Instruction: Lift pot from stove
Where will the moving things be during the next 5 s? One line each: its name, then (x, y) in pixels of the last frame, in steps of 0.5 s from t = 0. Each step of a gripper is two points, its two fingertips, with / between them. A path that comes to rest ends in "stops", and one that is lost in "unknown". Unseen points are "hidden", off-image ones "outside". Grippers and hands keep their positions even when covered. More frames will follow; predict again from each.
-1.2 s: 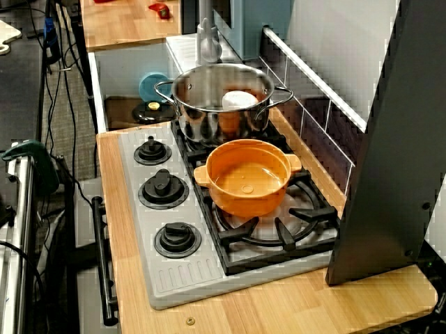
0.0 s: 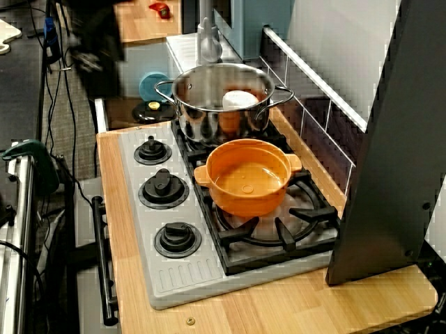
black robot gripper: (102, 95)/(109, 74) (148, 127)/(157, 103) (195, 158)/(205, 132) (194, 186)/(204, 158) (220, 221)/(231, 188) (228, 205)/(239, 174) (236, 189)/(247, 161) (238, 199)/(246, 170) (232, 204)/(241, 177) (225, 210)/(235, 184) (225, 211)/(234, 188)

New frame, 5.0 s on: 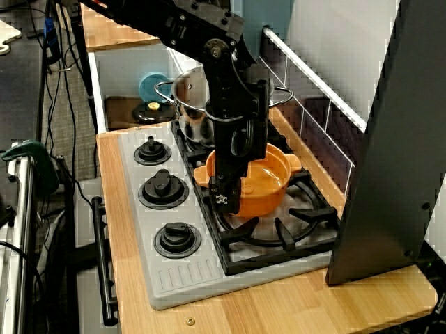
orange pot: (247, 177) (244, 162) (226, 140) (208, 118) (204, 95) (203, 73) (200, 49) (197, 26) (192, 8) (178, 4) (168, 3)
black robot gripper: (225, 211)/(234, 188) (226, 190)/(230, 179) (214, 164)/(217, 153) (202, 138)/(205, 128) (199, 111)/(201, 101) (197, 83)/(199, 75) (194, 55)/(196, 48) (192, 33)/(193, 26) outside outside outside

